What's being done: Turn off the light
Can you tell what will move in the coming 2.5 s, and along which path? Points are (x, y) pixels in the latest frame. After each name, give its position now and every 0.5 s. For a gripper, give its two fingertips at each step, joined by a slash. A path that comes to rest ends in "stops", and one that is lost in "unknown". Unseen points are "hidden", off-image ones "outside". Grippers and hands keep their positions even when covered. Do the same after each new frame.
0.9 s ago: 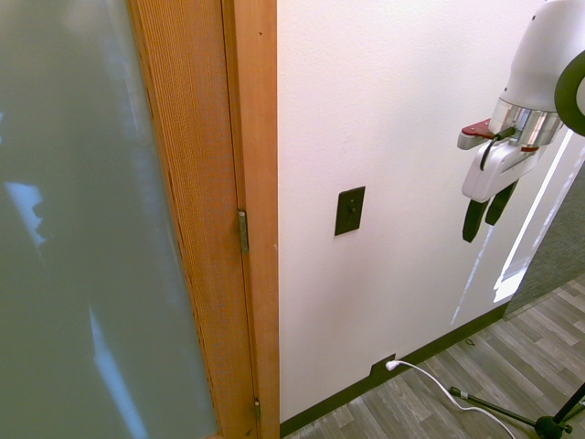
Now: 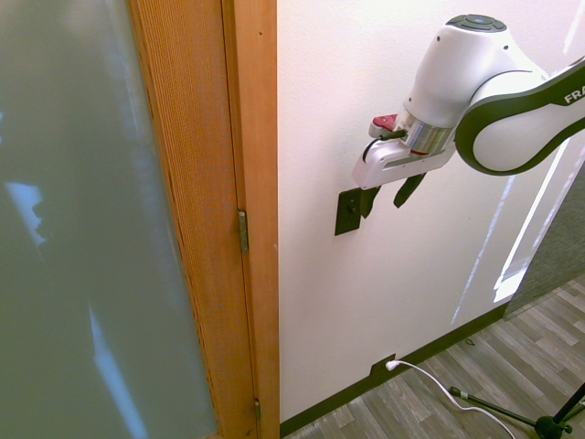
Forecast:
robot gripper: (365, 218)/(397, 207) (354, 213)/(385, 202) (341, 209)/(373, 200) (345, 209)/(362, 203) (350, 209)/(354, 207) (349, 211)/(354, 209)

